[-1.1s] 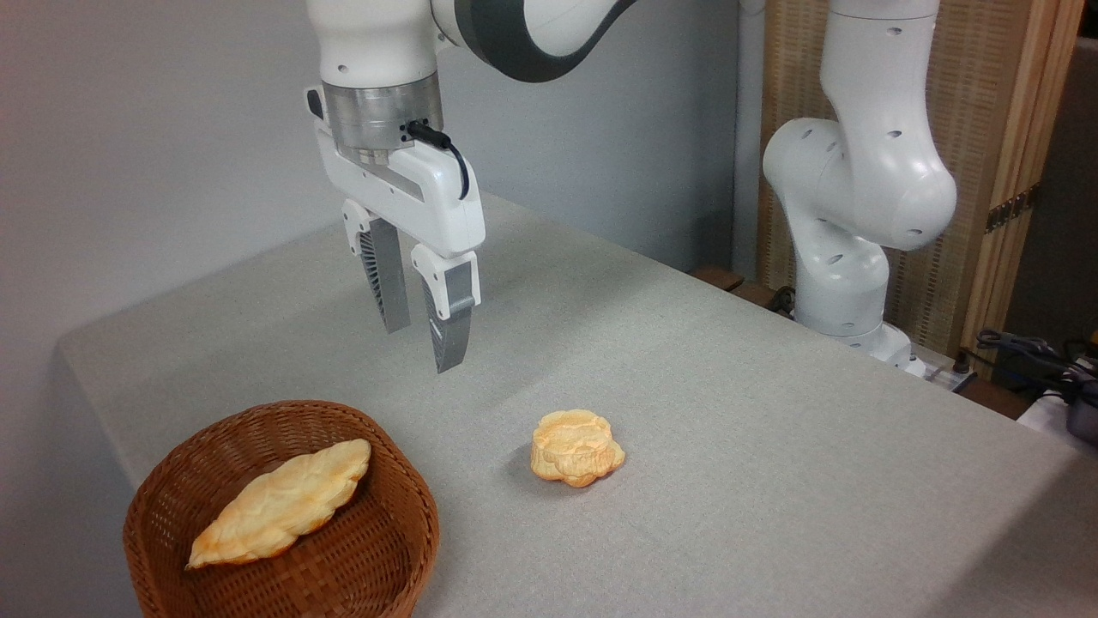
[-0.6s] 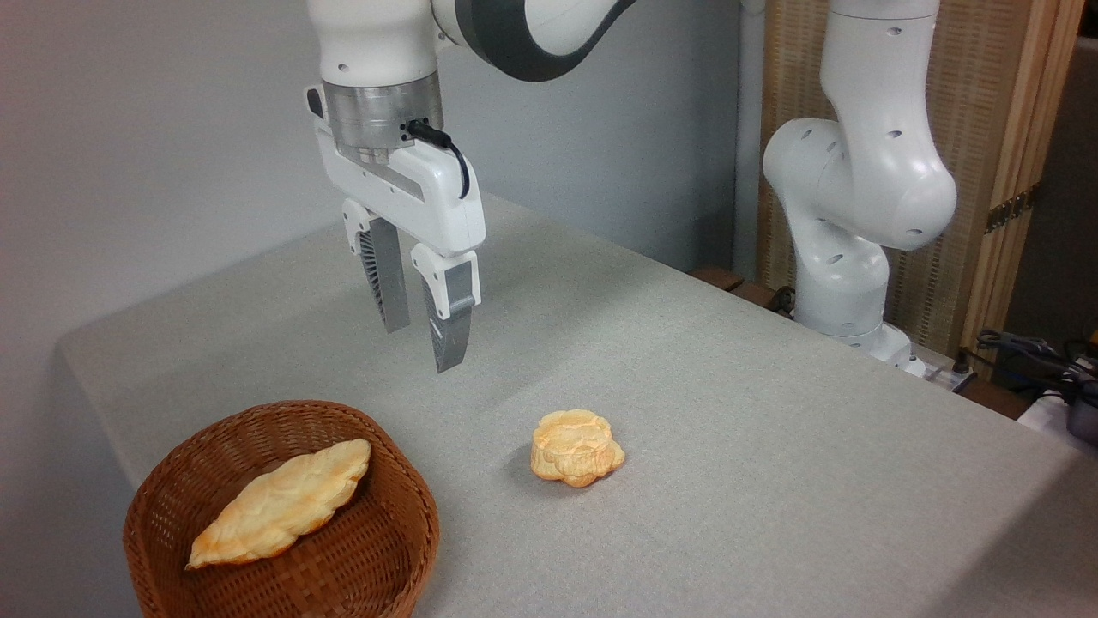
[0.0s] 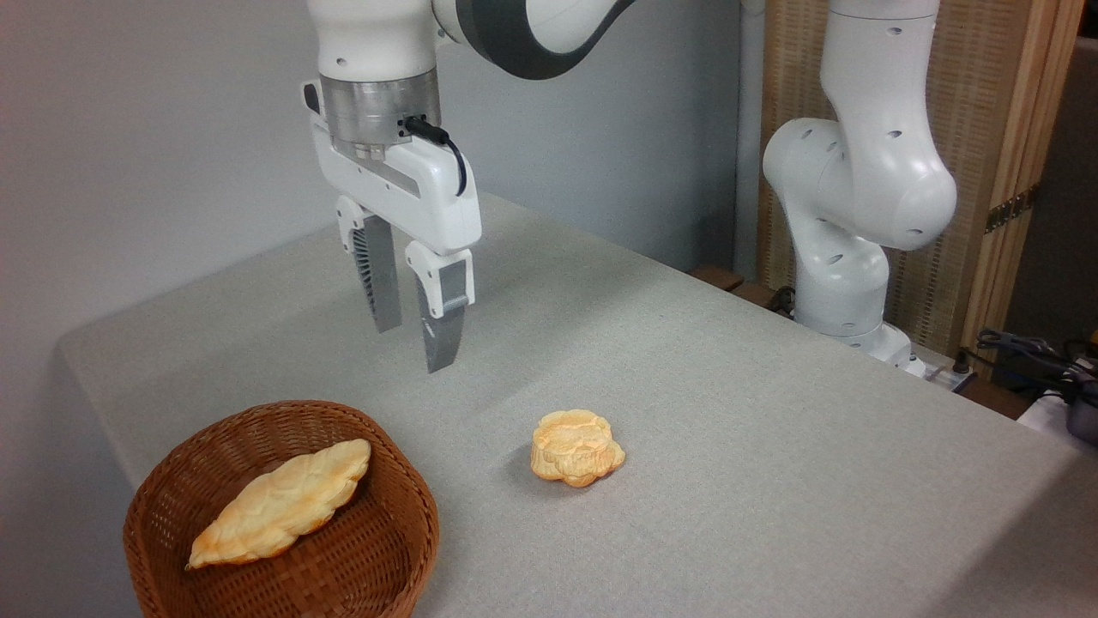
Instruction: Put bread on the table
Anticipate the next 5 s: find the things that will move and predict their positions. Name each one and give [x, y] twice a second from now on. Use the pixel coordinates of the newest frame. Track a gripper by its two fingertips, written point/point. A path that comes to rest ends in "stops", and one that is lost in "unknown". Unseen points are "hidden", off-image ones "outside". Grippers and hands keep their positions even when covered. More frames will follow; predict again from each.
long braided bread: [281, 505] [281, 505] [281, 505] [279, 506] [278, 508] [277, 505] [260, 463] [341, 406] [450, 374] [470, 386] [484, 391]
robot gripper: [389, 328]/[439, 369] [317, 373]/[365, 421] [289, 455]/[333, 501] [284, 473]/[325, 518] [285, 474]/[322, 518] [285, 475]/[314, 509] [272, 427]/[297, 458] [348, 369]/[375, 398] [449, 334]/[481, 365] [451, 332]/[492, 368] [427, 330]/[472, 369]

